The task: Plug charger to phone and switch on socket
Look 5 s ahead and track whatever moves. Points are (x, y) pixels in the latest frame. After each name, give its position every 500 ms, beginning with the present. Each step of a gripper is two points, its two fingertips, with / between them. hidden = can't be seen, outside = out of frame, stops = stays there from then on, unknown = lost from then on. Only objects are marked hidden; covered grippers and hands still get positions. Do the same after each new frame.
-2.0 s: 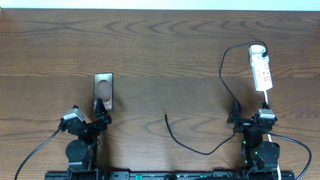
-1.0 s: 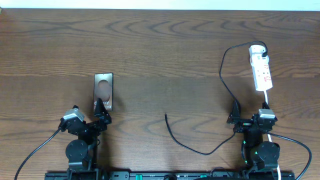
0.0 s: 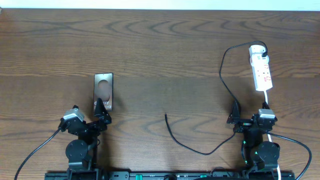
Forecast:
robot's left gripper: (79, 106)/(100, 100) (79, 105)/(101, 99) (65, 75)/(92, 69) (86, 67)/(105, 64) (87, 75)/(111, 71) (91, 92)/(114, 88) (93, 89)/(115, 87) (93, 88)/(116, 86) (94, 92)/(116, 90) (94, 95)/(116, 94) (94, 95)/(116, 94)

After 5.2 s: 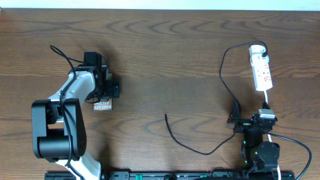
Galaxy smartphone: (103, 92) (103, 92) (103, 92) (104, 92) (104, 91) (106, 85) (116, 73) (127, 61) (136, 65) (131, 72) (121, 87)
robot's left gripper: (94, 95)/(116, 94) (94, 95)/(116, 94) (94, 95)/(115, 94) (96, 95)/(113, 94) (97, 95)/(112, 94) (97, 87)/(112, 86) (95, 57)/(112, 53) (128, 70)/(132, 53) (138, 71)/(136, 50) (133, 76)/(132, 55) (116, 96)/(117, 77)

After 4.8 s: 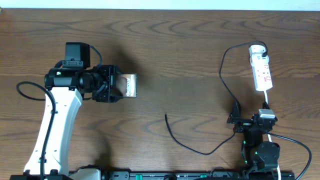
Galaxy smartphone: (123, 85) (117, 88) (117, 87) (115, 88) (114, 87) (119, 86) (122, 85) stops
robot's left gripper: (121, 94)/(122, 75) (113, 96)/(115, 77) (113, 94)/(115, 76) (113, 96)/(114, 79) (112, 97)/(113, 79) (117, 94)/(117, 77) (121, 94)/(121, 76) (122, 94)/(122, 76) (121, 94)/(122, 76) (120, 94)/(121, 77) (120, 95)/(122, 73)
robot's right gripper: (236, 100)/(263, 103) (233, 99)/(261, 99) (212, 71)/(232, 66) (165, 55)/(168, 56) (129, 77)/(135, 79) (120, 85)/(127, 87) (118, 86)/(127, 89) (121, 86)/(125, 88) (122, 87)/(124, 88) stops

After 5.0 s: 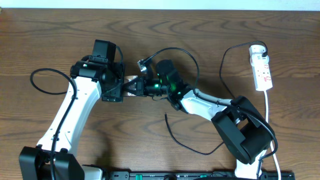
Galaxy smartphone: (123, 86) (137, 70) (158, 40) (157, 38) (141, 50) (135, 55) stops
robot's left gripper: (120, 95)/(122, 73) (114, 75)/(121, 53) (118, 51)/(130, 39) (121, 53)/(126, 43) (118, 53)/(123, 42) (116, 50)/(121, 38) (118, 50)/(120, 41) (118, 50)/(119, 41) (119, 50)/(119, 43) (119, 49)/(119, 48) (119, 48)/(119, 48)
robot's right gripper: (124, 87)/(124, 87) (142, 70)/(142, 70) (167, 38)/(167, 38) (160, 42)/(160, 42) (140, 56)/(140, 57) (139, 59)/(139, 59) stops

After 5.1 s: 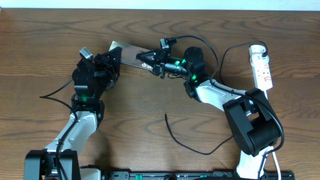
Galaxy smartphone: (133, 56) (114, 54) (86, 52) (71, 56) (73, 57) (73, 57) (73, 57) (73, 57) (80, 62) (87, 66) (92, 67)
black charger cable: (234, 98) (234, 98) (234, 98) (234, 98) (234, 98) (234, 98) (234, 98) (234, 98) (228, 103) (221, 109) (216, 110)
robot's left gripper: (119, 49)/(119, 48) (98, 49)/(97, 49) (72, 41)/(72, 41) (56, 48)/(56, 47) (57, 48)/(57, 48) (57, 48)/(57, 48) (57, 48)/(57, 48) (57, 48)/(57, 48) (57, 48)/(57, 48) (65, 51)/(65, 51) (94, 54)/(94, 54)
robot's right gripper: (137, 56)/(138, 61) (143, 49)/(146, 60) (156, 52)/(171, 63) (149, 90)/(174, 90) (157, 114)/(176, 115) (163, 118)/(169, 119) (163, 119)/(169, 119) (164, 121)/(166, 121) (160, 108)/(160, 108) (140, 93)/(140, 93) (129, 97)/(129, 97)

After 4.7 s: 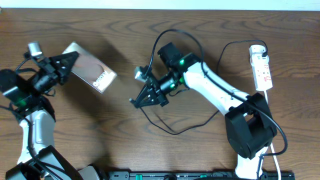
Galaxy smartphone: (90, 67) (93, 67) (96, 66) (98, 66) (99, 66) (102, 66) (104, 65) (104, 65) (105, 65) (106, 64) (108, 63)
black charger cable: (218, 111) (215, 109) (212, 108) (211, 107) (212, 106) (212, 106) stops
robot's left gripper: (78, 54)/(78, 54) (93, 54)/(93, 54) (87, 51)/(87, 51) (87, 51)/(87, 51) (89, 51)/(89, 51) (93, 51)/(93, 51) (93, 51)/(93, 51) (93, 51)/(93, 51) (96, 49)/(96, 49) (95, 49)/(95, 49) (98, 48)/(98, 48)
robot's right gripper: (136, 105)/(136, 105) (129, 91)/(129, 91) (128, 98)/(128, 98) (127, 99)/(127, 99) (128, 96)/(128, 96) (128, 95)/(128, 95) (128, 94)/(128, 94) (130, 92)/(130, 92) stops

